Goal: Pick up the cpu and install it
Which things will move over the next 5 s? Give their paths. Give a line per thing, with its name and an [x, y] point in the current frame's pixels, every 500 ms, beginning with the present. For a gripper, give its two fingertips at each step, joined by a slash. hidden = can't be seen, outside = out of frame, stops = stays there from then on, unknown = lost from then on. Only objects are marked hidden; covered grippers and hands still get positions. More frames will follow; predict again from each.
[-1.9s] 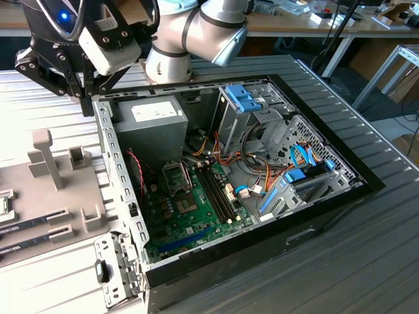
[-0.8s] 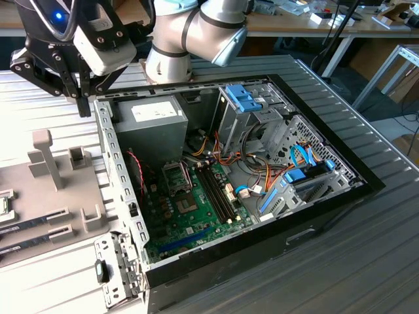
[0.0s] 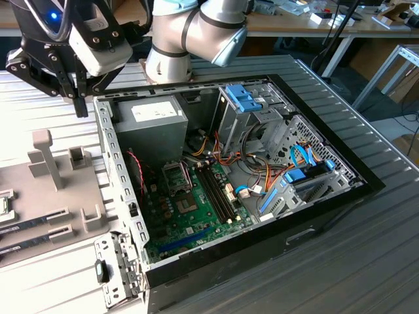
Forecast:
gripper: [82, 111]/[82, 111] [81, 112]/[80, 112] [79, 112]/[79, 112] [78, 112]/[78, 112] [77, 112]/[76, 112] [75, 112]/[75, 112] [73, 112]/[73, 112] [72, 113]/[71, 113] [70, 113]/[69, 113] stops

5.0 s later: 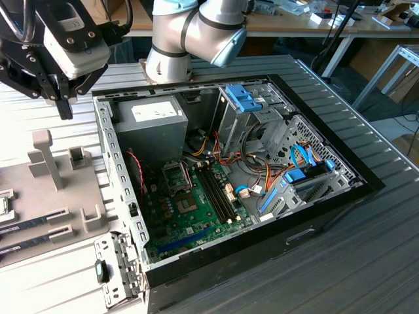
gripper: [67, 113]/[67, 113] [65, 114]/[64, 114] [63, 114]/[63, 114] [61, 114]/[61, 114] [60, 114]/[59, 114] [57, 114]/[57, 115] [55, 115]/[55, 115] [53, 115]/[53, 115] [51, 115]/[51, 115] [49, 115]/[49, 116] [48, 116]/[47, 116]

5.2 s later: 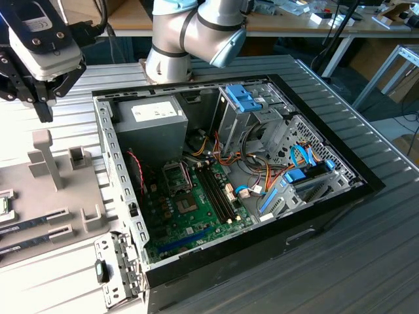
gripper: [47, 116]/[46, 116] [45, 116]/[44, 116] [42, 116]/[42, 116] [40, 117]/[40, 117] [37, 117]/[37, 117] [35, 117]/[34, 117] [33, 118]/[32, 118] [31, 118]/[31, 118] [29, 118]/[29, 118] [27, 118]/[27, 119] [26, 119]/[25, 119]

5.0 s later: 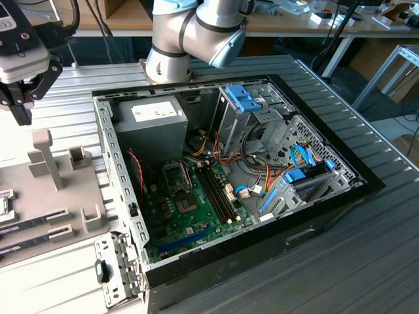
gripper: [26, 119]/[25, 119] [23, 119]/[23, 119] [20, 119]/[20, 119] [15, 120]/[14, 120] [12, 121]/[11, 121] [8, 121]/[8, 121] [6, 122]/[5, 122] [3, 122]/[3, 122] [1, 123]/[1, 123] outside outside

